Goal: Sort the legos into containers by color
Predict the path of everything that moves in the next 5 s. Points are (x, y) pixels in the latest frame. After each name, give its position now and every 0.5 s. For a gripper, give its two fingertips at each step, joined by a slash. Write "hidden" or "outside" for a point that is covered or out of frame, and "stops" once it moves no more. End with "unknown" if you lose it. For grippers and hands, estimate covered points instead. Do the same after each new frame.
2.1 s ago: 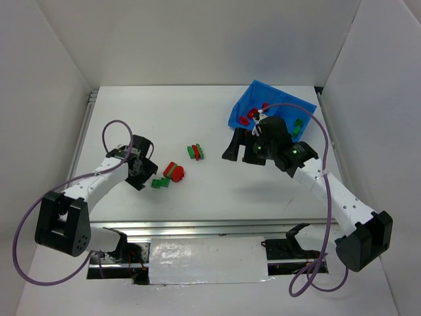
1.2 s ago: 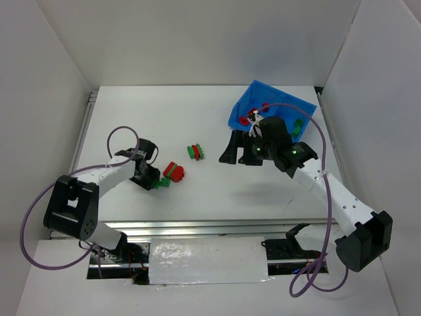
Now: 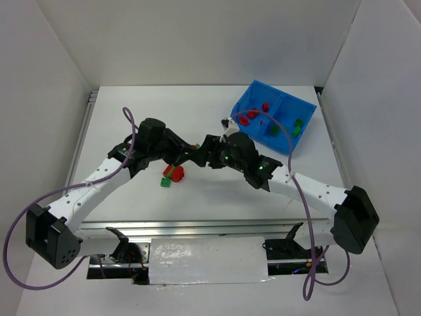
small green square brick: (193, 153) (193, 152) (276, 129) (285, 129) (284, 122) hidden hidden (284, 120) stops
small green square brick: (165, 182) (165, 182) (165, 182) (165, 182) (165, 182) (167, 178) (171, 170) (185, 155) hidden (220, 140) (284, 114)
robot's left gripper: (191, 156)/(196, 149) (189, 159)/(201, 142) (152, 139)/(170, 125) (145, 173)/(167, 167) (149, 180)/(169, 176) (157, 185)/(172, 183) (164, 181)/(172, 180) (183, 155)/(189, 148) (195, 155)/(200, 148) (180, 140)/(197, 125) (157, 162)/(179, 158)
robot's right gripper: (190, 157)/(203, 157) (192, 152)/(196, 152) (267, 127)/(271, 130) (299, 112)/(305, 118) (285, 103)/(302, 116) (248, 112)/(267, 121) (243, 115)/(259, 124) (194, 163)/(208, 162) (192, 152)/(199, 152) (220, 140)/(224, 141) (293, 104)/(296, 108)

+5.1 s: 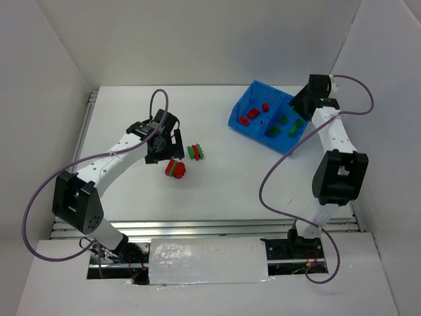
small green square brick: (295, 110) hidden hidden hidden (297, 125) (297, 125) (297, 125) (297, 125) (297, 125) (297, 125) hidden
round red brick: (180, 171) (180, 171) (179, 172) (181, 164) (187, 141) hidden (205, 137) (235, 123) (227, 126) (224, 124) (245, 90)
flat green plate: (173, 169) (173, 169) (172, 171) (174, 165) (182, 145) hidden (200, 142) (228, 130) (222, 136) (219, 134) (215, 143)
rectangular red brick: (169, 167) (169, 167) (168, 170) (170, 166) (178, 147) hidden (197, 145) (224, 133) (219, 142) (216, 140) (213, 150)
robot's left gripper: (157, 162)/(179, 158) (162, 162)/(183, 162) (166, 170)/(185, 172) (168, 171)/(186, 171) (186, 146)/(201, 133) (195, 151)/(208, 136) (193, 149)/(209, 133) (195, 123)/(206, 126) (211, 129)/(219, 135) (220, 131)/(222, 134) (218, 140)/(221, 143)
robot's right gripper: (291, 105)/(299, 113) (280, 100)/(296, 113) (247, 117)/(265, 127) (239, 128)/(254, 138) (198, 162)/(211, 161) (194, 139)/(203, 138) (195, 138)/(201, 137) (232, 124)/(235, 124) (226, 129)/(225, 127) (223, 127)/(222, 124) (237, 86)/(241, 87)

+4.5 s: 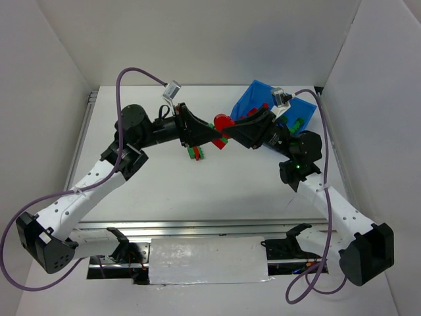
round red brick: (224, 124) (246, 90) (253, 98) (252, 123) hidden (257, 117) (257, 117) (257, 117) (257, 117) hidden hidden
flat green plate: (219, 134) (215, 143) (211, 150) (208, 155) (208, 159) (208, 160) (205, 161) (210, 159) (213, 157) (215, 157) (219, 157)
rectangular red brick: (216, 140) (213, 150) (209, 157) (205, 162) (204, 164) (203, 162) hidden (202, 156) (206, 156) (208, 156) (211, 156)
small red brick: (253, 113) (253, 113) (253, 109) (253, 104) hidden (253, 104) stops
robot's left gripper: (220, 131)/(222, 134) (218, 140)/(221, 143) (209, 147)/(213, 150) (208, 150)/(211, 156) (210, 154)/(212, 164) (211, 155)/(213, 165) (207, 144)/(214, 167) (206, 145)/(213, 168) (209, 153)/(213, 164) (212, 153)/(214, 163) (213, 154)/(216, 163)
robot's right gripper: (223, 127)/(222, 124) (237, 85)/(241, 87) (250, 87)/(260, 93) (240, 96)/(256, 108) (204, 142)/(213, 156) (199, 151)/(209, 162) (196, 156)/(205, 165) (204, 148)/(212, 156) (205, 148)/(212, 156) (208, 148)/(216, 157) (212, 148)/(219, 157)

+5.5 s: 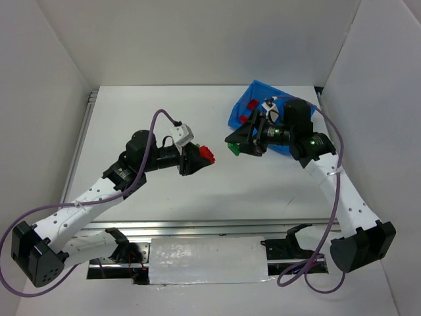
flat green plate: (234, 148) (269, 130) (282, 124) stops
rectangular red brick: (207, 155) (208, 149) (216, 132) (246, 105) (257, 106) (267, 109) stops
curved red brick: hidden hidden (195, 152) (195, 152) (195, 152) (195, 152) (196, 152) (198, 155) (201, 157) (201, 150) (204, 153)
flat green plate: (200, 151) (200, 151) (200, 151) (200, 151) (200, 151) (200, 151) (200, 152) (202, 154) (205, 156) (206, 149) (209, 152)
robot's left gripper: (207, 153)/(211, 162) (203, 157)/(208, 164) (214, 129)/(220, 134) (242, 110)/(248, 113) (245, 104)/(261, 111) (198, 95)/(218, 94) (116, 141)/(138, 130) (120, 157)/(142, 149) (145, 159)/(164, 150) (186, 154)/(197, 143) (184, 154)/(195, 143)
robot's right gripper: (227, 139)/(235, 148) (285, 115)/(293, 128) (291, 96)/(304, 113) (282, 112)/(294, 129) (275, 123)/(287, 140) (237, 136)/(255, 145) (193, 151)/(213, 149) (192, 155)/(206, 152) (198, 165)/(210, 162) (194, 151)/(206, 149) (196, 154)/(209, 154)

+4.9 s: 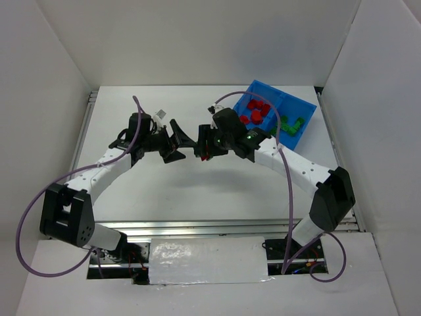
rounded green brick: (198, 150) (201, 151) (202, 155) (198, 153) (198, 153) (201, 154) (204, 156) (207, 158) (208, 160) (206, 161) (212, 154)
curved red brick: (203, 152) (206, 154) (208, 158) (204, 156) (205, 156) (208, 156) (211, 157) (214, 158) (216, 159) (218, 155) (228, 149)
flat green plate: (209, 151) (212, 154) (213, 158) (209, 156) (210, 155) (213, 154) (216, 155) (220, 156) (222, 156) (224, 153) (234, 148)
robot's left gripper: (185, 156)/(197, 145) (180, 150)/(192, 140) (177, 144)/(189, 134) (189, 149)/(201, 140) (197, 151)/(204, 146) (202, 147)/(206, 143) (206, 143)/(209, 143) (212, 146)/(212, 148) (212, 148)/(211, 151) (210, 149)/(211, 152) (213, 146)/(213, 149)
robot's right gripper: (195, 153)/(207, 152) (199, 153)/(212, 154) (200, 158)/(213, 159) (196, 156)/(208, 156) (196, 157)/(208, 156) (193, 157)/(212, 154) (221, 151)/(228, 148) (215, 157)/(216, 156) (218, 158)/(219, 156) (220, 154)/(221, 152) (220, 151)/(222, 150)

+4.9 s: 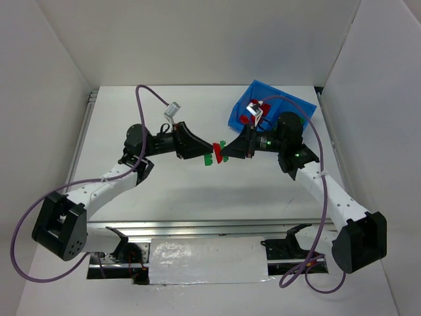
rounded green brick: (208, 159) (233, 132) hidden hidden (286, 142) (286, 142) hidden (286, 142) (286, 142) hidden hidden
curved red brick: (218, 153) (276, 133) (297, 154) (302, 173) (292, 173) (266, 160) (233, 160) (220, 161) (217, 158) (213, 150) (211, 146)
flat green plate: (224, 151) (282, 136) (303, 160) (308, 178) (299, 177) (272, 163) (240, 159) (228, 160) (223, 157) (221, 149) (222, 146)
robot's left gripper: (212, 147)/(213, 149) (229, 119)/(233, 120) (285, 117)/(290, 120) (284, 119)/(291, 122) (271, 111)/(288, 119) (244, 95)/(262, 104) (196, 114)/(206, 134) (205, 143)/(210, 156) (212, 144)/(215, 154) (215, 145)/(215, 147) (214, 140)/(214, 144)
robot's right gripper: (220, 152)/(222, 150) (274, 128)/(280, 133) (298, 155)/(303, 161) (303, 173)/(308, 178) (294, 177)/(299, 181) (267, 160)/(272, 162) (232, 159)/(232, 156) (221, 166)/(220, 161) (219, 159)/(219, 155) (215, 151)/(216, 146) (216, 148)/(217, 143)

